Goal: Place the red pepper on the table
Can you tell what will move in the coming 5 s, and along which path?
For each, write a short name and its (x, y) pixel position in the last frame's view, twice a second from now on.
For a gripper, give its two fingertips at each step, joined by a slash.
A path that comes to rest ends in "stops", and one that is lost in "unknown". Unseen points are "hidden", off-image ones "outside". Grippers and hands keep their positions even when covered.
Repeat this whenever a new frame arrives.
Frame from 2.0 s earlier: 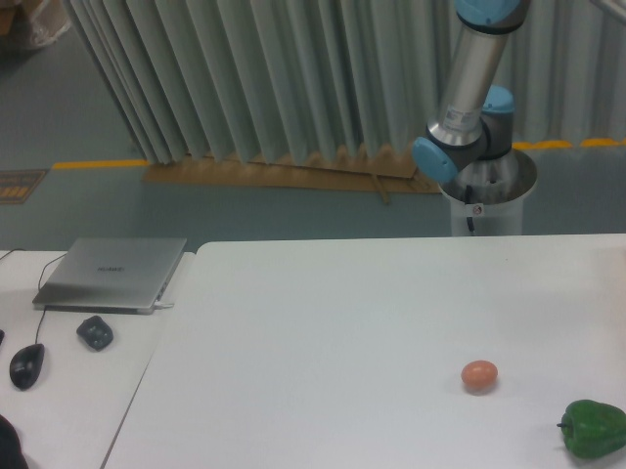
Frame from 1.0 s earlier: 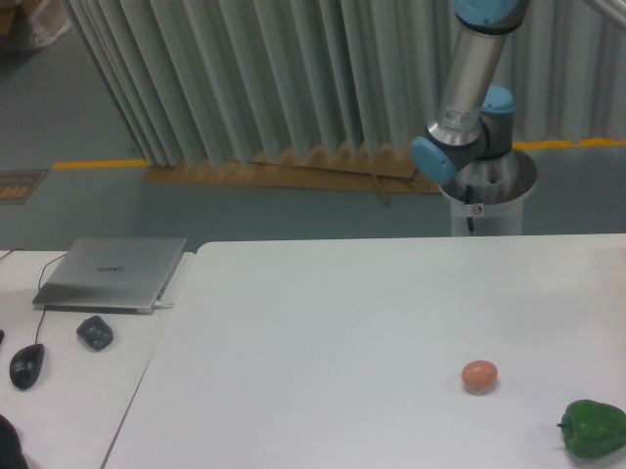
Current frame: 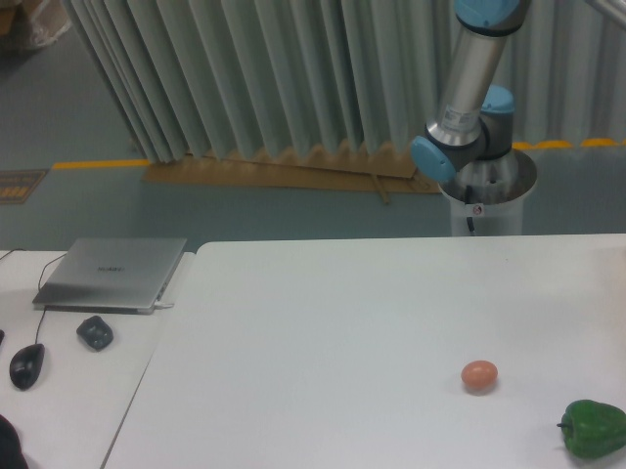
red bell pepper: hidden hidden hidden hidden (624, 267) (611, 284) (593, 312) (585, 327) (584, 339) (590, 348) (580, 355)
gripper: outside outside outside outside outside outside/(614, 267) (608, 311)/(588, 299) (602, 322)/(582, 311) (602, 335)/(583, 324) (609, 345)/(589, 333) outside/(577, 322)

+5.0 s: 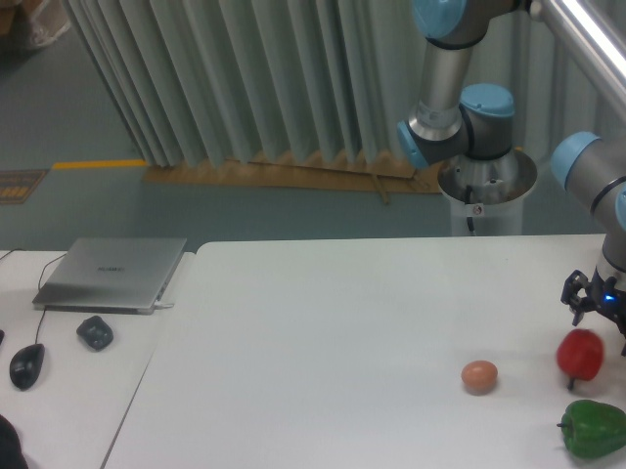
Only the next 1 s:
red bell pepper: (580, 355) (536, 355) (538, 357)

